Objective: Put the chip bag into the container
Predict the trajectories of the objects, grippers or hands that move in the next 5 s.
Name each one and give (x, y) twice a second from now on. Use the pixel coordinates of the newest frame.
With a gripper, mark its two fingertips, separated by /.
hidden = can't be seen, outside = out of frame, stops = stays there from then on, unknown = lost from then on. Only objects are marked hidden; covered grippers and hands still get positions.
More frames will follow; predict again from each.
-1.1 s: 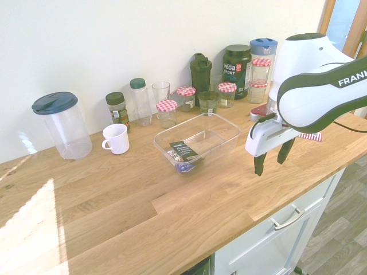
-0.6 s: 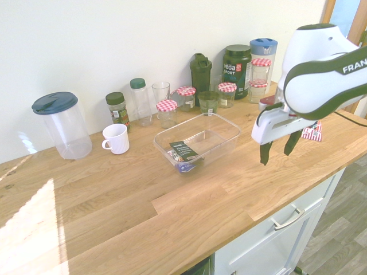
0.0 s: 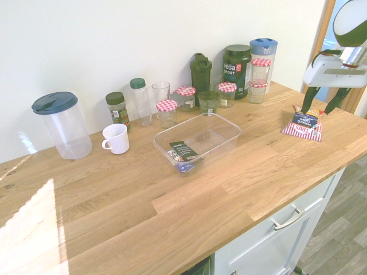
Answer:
red-and-white striped chip bag: (304, 124) (304, 124) (303, 123) (302, 123) (301, 123) (300, 122) (295, 114) (274, 94) (227, 95) (208, 124) (209, 133)
robot gripper: (303, 113)/(326, 113) (305, 114)/(326, 116) (306, 115)/(326, 118) (305, 116)/(323, 119) (300, 117)/(315, 118) (298, 117)/(309, 117) (296, 108)/(304, 106) (275, 82)/(280, 81) (228, 80)/(235, 78) (208, 109)/(213, 108) (209, 121)/(214, 118)

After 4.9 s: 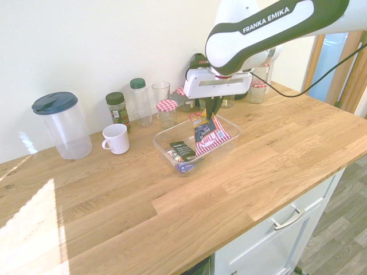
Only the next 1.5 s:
robot gripper: (208, 120)/(213, 117) (215, 124)/(220, 122) (216, 122)/(225, 121) (214, 119)/(229, 118)

